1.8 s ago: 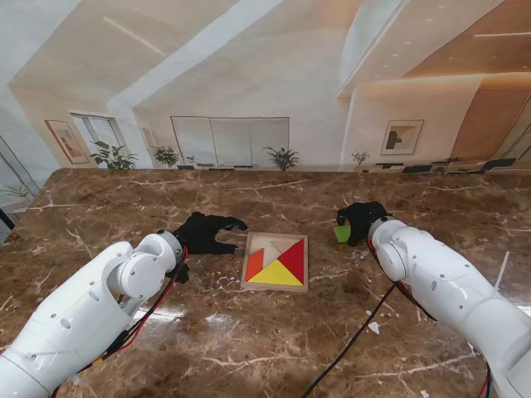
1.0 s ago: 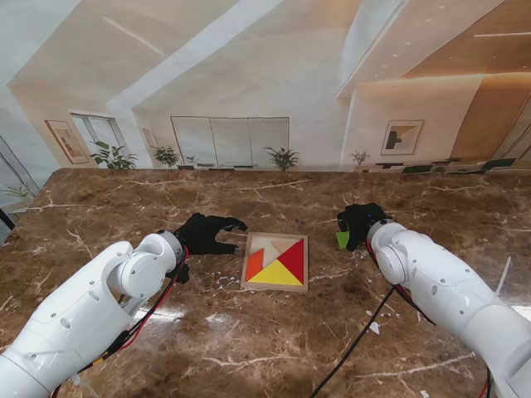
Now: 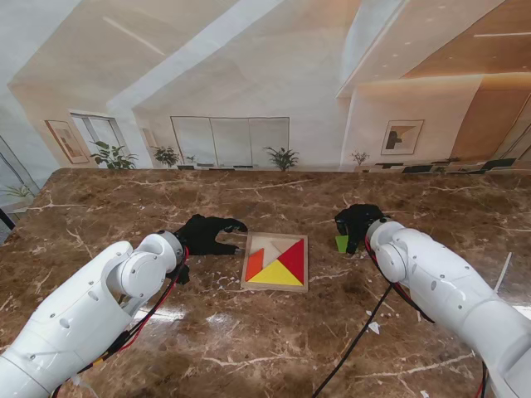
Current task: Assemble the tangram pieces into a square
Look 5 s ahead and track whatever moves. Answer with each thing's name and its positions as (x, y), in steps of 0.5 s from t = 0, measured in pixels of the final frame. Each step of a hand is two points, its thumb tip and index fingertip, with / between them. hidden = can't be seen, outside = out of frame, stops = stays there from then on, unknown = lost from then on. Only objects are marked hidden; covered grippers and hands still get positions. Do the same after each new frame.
green square tangram piece: (344, 244) (345, 245) (344, 241) (336, 231) (325, 220) (300, 216) (271, 223) (261, 232) (260, 240) (260, 247) (263, 249)
right black robot hand: (349, 255)/(343, 234) (349, 255)/(343, 235) (349, 251)/(341, 231) (339, 242)/(333, 221) (328, 231)/(323, 210) (302, 227)/(299, 204) (273, 235)/(270, 211) (262, 245)/(260, 221) (262, 253)/(258, 230) (262, 259)/(257, 236) (263, 260)/(259, 237)

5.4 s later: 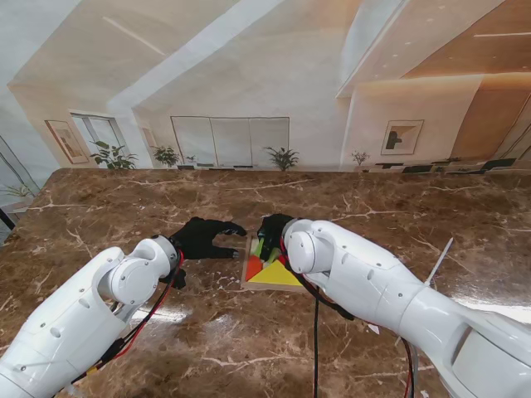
right black robot hand: (264, 260)/(261, 237) (263, 259)/(261, 236) (262, 256)/(262, 234) (264, 257)/(263, 235) (266, 258)/(263, 236) (267, 257)/(264, 235) (269, 256)/(266, 234) (271, 254)/(268, 232) (272, 253)/(270, 231) stops

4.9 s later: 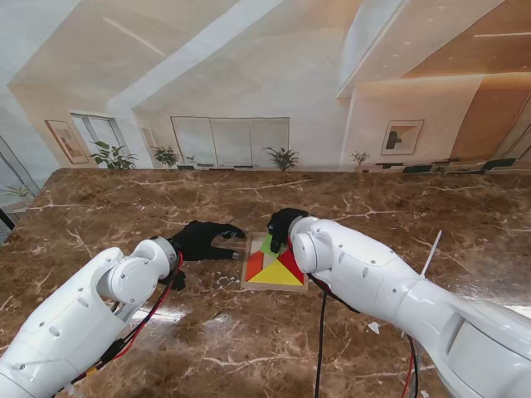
right black robot hand: (275, 252)/(270, 231) (276, 251)/(273, 230) (277, 250)/(274, 230) (277, 250)/(274, 229) (276, 248)/(273, 228) (275, 246)/(271, 225) (277, 242)/(274, 222) (283, 240)/(280, 221) (290, 242)/(286, 222) (293, 243)/(290, 222) (293, 244)/(290, 223)

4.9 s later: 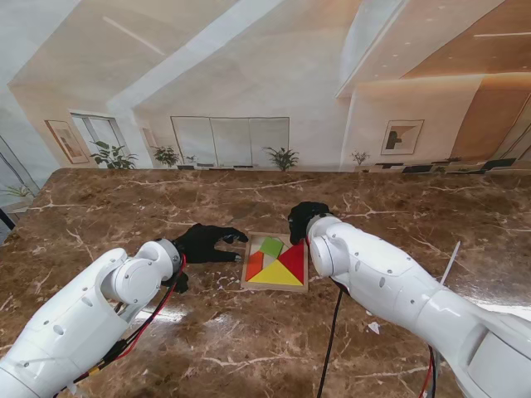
right black robot hand: (294, 244)/(290, 223) (292, 244)/(289, 224) (289, 243)/(285, 224) (284, 241)/(280, 223) (275, 243)/(269, 229) (263, 247)/(254, 241) (263, 249)/(252, 244) (264, 251)/(252, 245) (267, 252)/(254, 245) (270, 252)/(257, 245) (270, 251)/(258, 245)

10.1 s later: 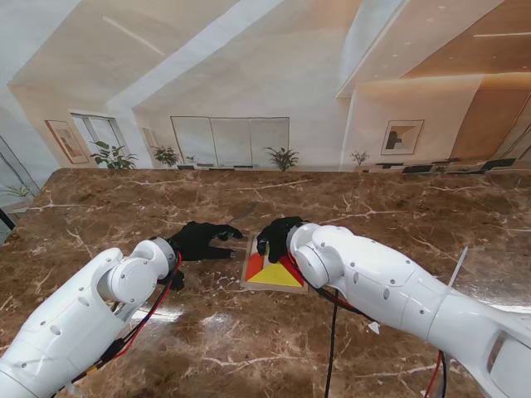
left black robot hand: (236, 255)/(242, 237) (236, 255)/(242, 237) (236, 255)/(242, 238) (236, 255)/(242, 238) (236, 255)/(242, 238) (236, 255)/(243, 238) (236, 255)/(243, 238) (233, 254)/(239, 237) (221, 250)/(223, 236) (205, 248)/(207, 231) (203, 250)/(211, 235)
right black robot hand: (272, 262)/(261, 254) (273, 261)/(263, 253) (275, 259)/(265, 252) (275, 258)/(265, 251) (274, 254)/(264, 246) (269, 246)/(261, 237) (261, 237)/(257, 227) (263, 242)/(261, 229) (267, 247)/(264, 232) (270, 251)/(266, 236) (270, 251)/(266, 237)

